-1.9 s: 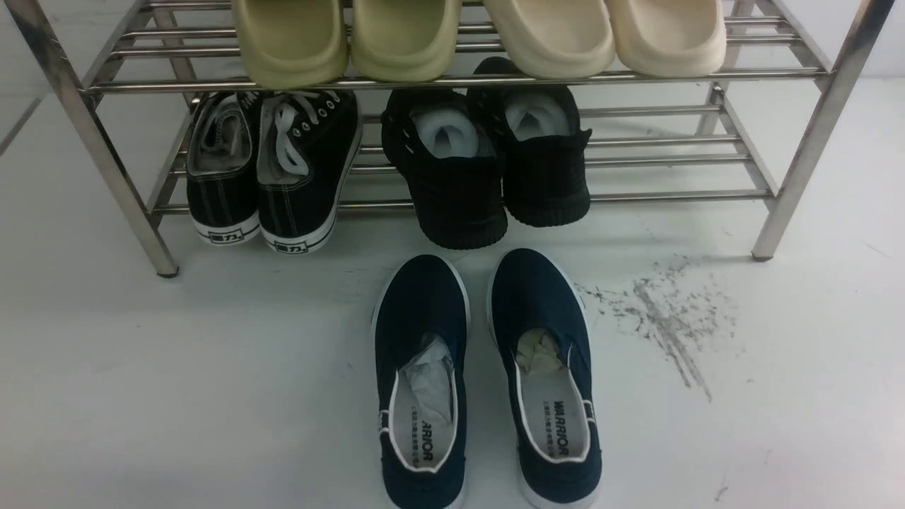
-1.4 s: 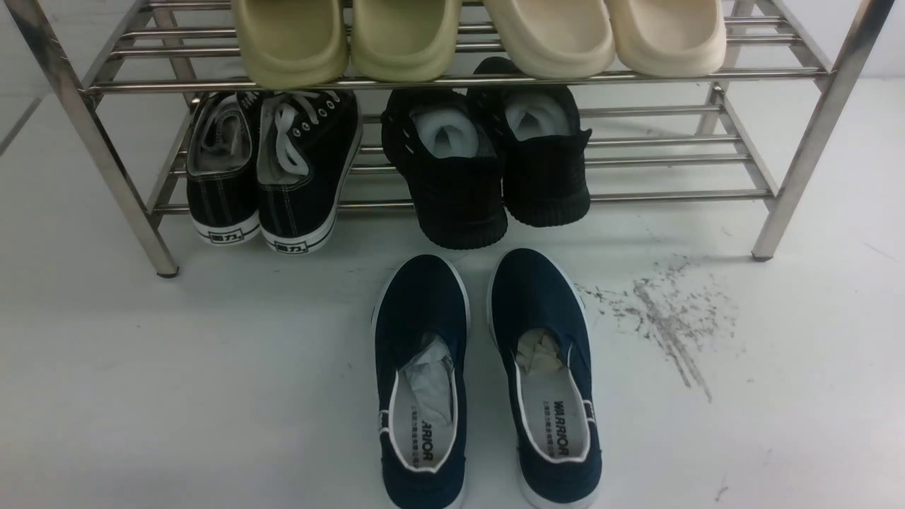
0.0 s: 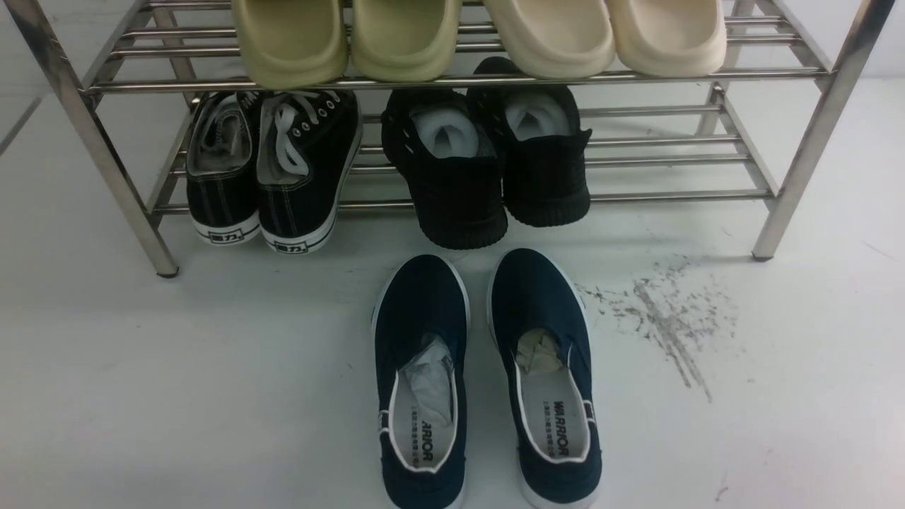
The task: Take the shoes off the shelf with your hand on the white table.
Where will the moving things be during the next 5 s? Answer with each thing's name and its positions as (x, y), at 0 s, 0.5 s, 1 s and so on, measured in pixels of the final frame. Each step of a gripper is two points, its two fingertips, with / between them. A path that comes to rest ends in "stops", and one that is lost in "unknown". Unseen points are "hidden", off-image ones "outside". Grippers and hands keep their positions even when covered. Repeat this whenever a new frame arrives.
black knit sneaker: (445, 163) (445, 163) (445, 163) (445, 163) (445, 163) (445, 163) (445, 163) (445, 163) (445, 165) (457, 167) (476, 172)
robot's right gripper: outside outside outside (674, 407)/(675, 406) (507, 265)/(522, 257) (387, 211)/(436, 175) (380, 165)/(438, 143) (389, 180)/(439, 150) (405, 199)/(450, 165) (437, 182)/(439, 181) (464, 179)/(466, 178)

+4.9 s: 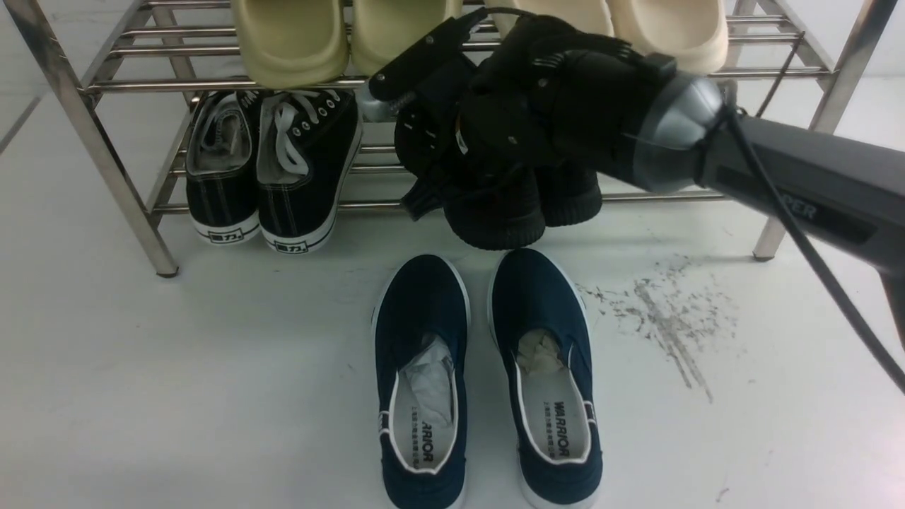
black knit sneaker: (472, 167) (494, 183) (540, 165) (649, 189) (809, 331) (822, 363) (731, 358) (648, 370) (635, 380) (628, 392) (630, 392)
navy slip-on shoe: (546, 379) (546, 379) (546, 379) (546, 379) (546, 379) (546, 379) (546, 379) (543, 379) (534, 382) (525, 385) (525, 385)
robot's right gripper: (463, 174)/(465, 173) (472, 169)/(474, 167) (509, 180)/(511, 178) (632, 116)/(635, 113) (897, 308)/(901, 306) (843, 357)/(847, 355) (708, 368)/(711, 366) (592, 398)/(594, 396) (569, 410)/(572, 408) (566, 426)/(579, 417) (551, 359)/(620, 330)

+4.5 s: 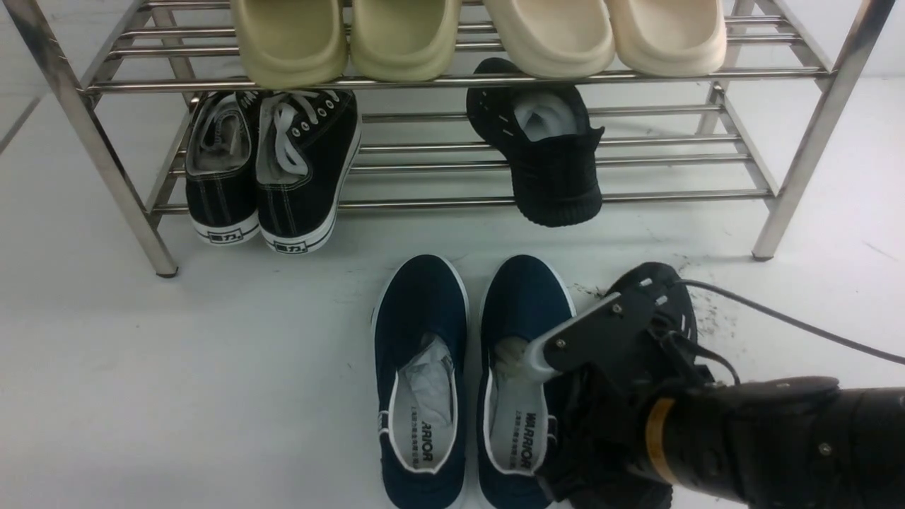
black knit sneaker: (540, 144) (540, 144) (540, 144) (540, 144) (540, 144) (540, 144) (542, 148) (552, 166) (561, 184) (664, 184) (783, 193)
robot's right gripper: (566, 426)/(579, 417) (551, 359)/(620, 330) (643, 249)/(647, 246) (522, 188)/(544, 174) (496, 145)/(552, 121) (500, 161)/(553, 138) (498, 168)/(543, 146) (539, 159)/(541, 157) (537, 182)/(540, 181) (609, 175)/(612, 173) (784, 177)/(788, 175)

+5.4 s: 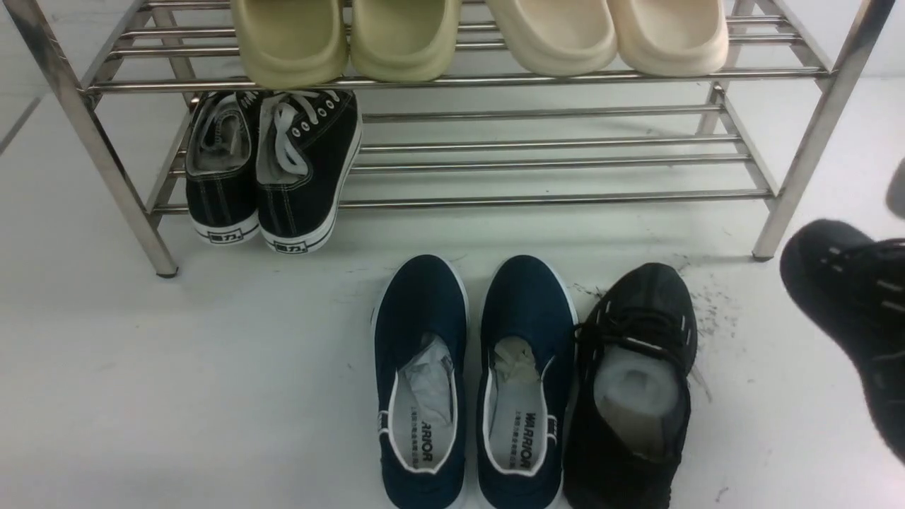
black knit sneaker: (863, 325) (829, 346) (756, 380) (761, 383) (766, 386) stops
robot's right gripper: outside (809, 329)/(814, 328) (714, 398)/(718, 397) (735, 414)/(750, 410) (702, 420)/(790, 402) (740, 322)/(825, 300) (898, 194)/outside outside outside outside (883, 376)/(885, 373)

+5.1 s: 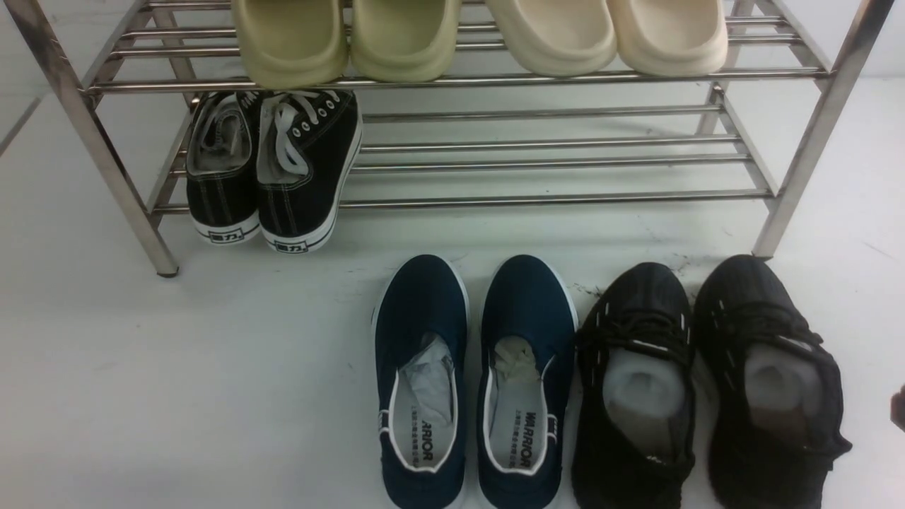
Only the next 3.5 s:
robot's right gripper: (896, 403)/(899, 400) outside outside outside outside outside outside outside

